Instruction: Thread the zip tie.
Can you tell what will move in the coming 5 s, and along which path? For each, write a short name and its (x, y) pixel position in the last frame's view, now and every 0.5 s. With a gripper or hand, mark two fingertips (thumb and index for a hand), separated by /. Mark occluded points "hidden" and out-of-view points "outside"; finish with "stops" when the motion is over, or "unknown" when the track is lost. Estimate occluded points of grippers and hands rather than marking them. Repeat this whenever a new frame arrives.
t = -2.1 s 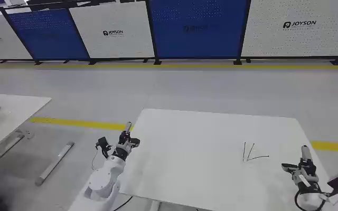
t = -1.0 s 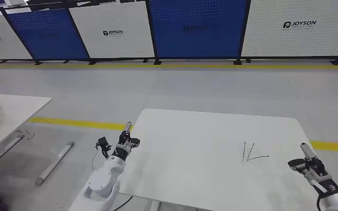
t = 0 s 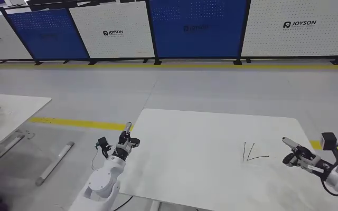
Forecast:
robot's right gripper: (284, 138)/(284, 158) (280, 139)/(283, 158) (276, 148)/(284, 163) (272, 149)/(284, 164) (266, 149)/(276, 164) (264, 150)/(275, 164) (263, 149)/(274, 163) (259, 143)/(271, 159) (258, 144)/(271, 160) (259, 146)/(270, 161) (261, 151)/(267, 160)

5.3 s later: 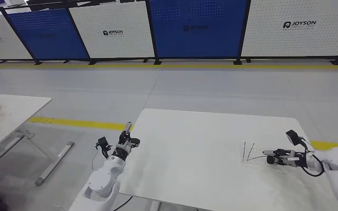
black zip tie: (258, 157) (258, 157) (259, 158) (260, 156) (257, 152) (250, 149) (244, 148) (243, 148) (243, 148) (238, 148) (231, 147)
robot's left gripper: (136, 139)/(129, 121) (136, 139)/(129, 121) (136, 139)/(129, 121) (136, 139)/(129, 121) (136, 139)/(129, 121) (136, 139)/(129, 121) (136, 139)/(129, 121) (139, 137)/(133, 120) (165, 145)/(170, 134) (165, 145)/(170, 134) (183, 153)/(191, 145)
robot's right gripper: (262, 152)/(267, 159) (263, 152)/(267, 159) (265, 155)/(265, 156) (267, 154)/(267, 154) (265, 149)/(265, 149) (262, 149)/(262, 149) (252, 146)/(252, 146) (252, 145)/(252, 146) (252, 145)/(252, 146) (241, 146)/(240, 147) (241, 146)/(241, 146)

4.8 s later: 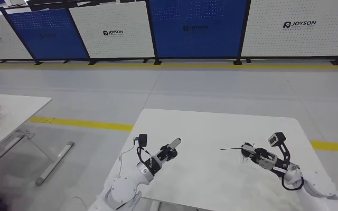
black zip tie: (233, 148) (227, 143) (224, 142) (209, 146) (208, 147) stops
robot's left gripper: (174, 147)/(180, 138) (183, 153)/(191, 144) (183, 152)/(191, 144) (195, 158)/(204, 150) (199, 160)/(204, 144) (199, 159)/(203, 143) (202, 161)/(206, 144) (204, 156)/(204, 138) stops
robot's right gripper: (241, 146)/(241, 146) (236, 141)/(236, 141) (233, 141)/(233, 141) (216, 144)/(216, 144) (215, 145)/(215, 145) stops

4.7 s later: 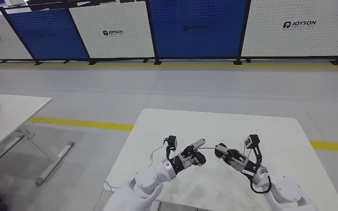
black zip tie: (208, 148) (208, 148) (209, 150) (209, 149) (207, 150) (205, 151) (205, 151) (205, 151) (205, 151) (205, 151) (197, 148)
robot's left gripper: (204, 156)/(204, 138) (204, 156)/(204, 138) (200, 148)/(200, 133) (203, 151)/(205, 138) (202, 150)/(203, 135) (204, 152)/(206, 138) (206, 148)/(207, 142) (207, 149)/(208, 146) (208, 147)/(208, 147) (208, 148)/(208, 148) (200, 145)/(200, 145)
robot's right gripper: (215, 146)/(215, 146) (215, 146)/(215, 146) (216, 148)/(216, 148) (216, 148)/(216, 148) (212, 149)/(212, 149) (212, 149)/(212, 149) (212, 149)/(212, 149) (212, 149)/(212, 149) (212, 149)/(212, 149) (212, 150)/(212, 150) (225, 145)/(218, 158)

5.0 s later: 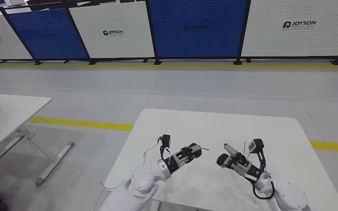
black zip tie: (197, 148) (192, 146) (183, 138) (181, 138) (176, 136) (173, 136) (167, 119) (179, 129) (185, 146) (184, 146) (183, 153)
robot's left gripper: (200, 145)/(200, 145) (195, 146)/(195, 146) (186, 135)/(186, 135) (184, 135)/(184, 135) (180, 132)/(180, 132) (178, 131)/(177, 131) (172, 115)/(172, 115) (183, 126)/(182, 126) (189, 143)/(189, 143) (188, 143)/(188, 143) (187, 150)/(187, 150)

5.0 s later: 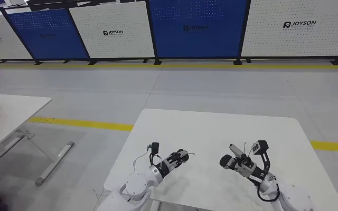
black zip tie: (183, 153) (186, 151) (181, 147) (178, 141) (179, 137) (187, 149) (189, 151) (189, 152) (192, 155) (194, 159) (195, 162)
robot's left gripper: (187, 150)/(187, 150) (190, 149)/(190, 148) (183, 142)/(183, 141) (182, 134)/(182, 134) (180, 131)/(180, 131) (192, 148)/(192, 148) (193, 149)/(193, 149) (194, 149)/(194, 149) (199, 156)/(199, 156) (199, 156)/(199, 156) (200, 160)/(200, 160)

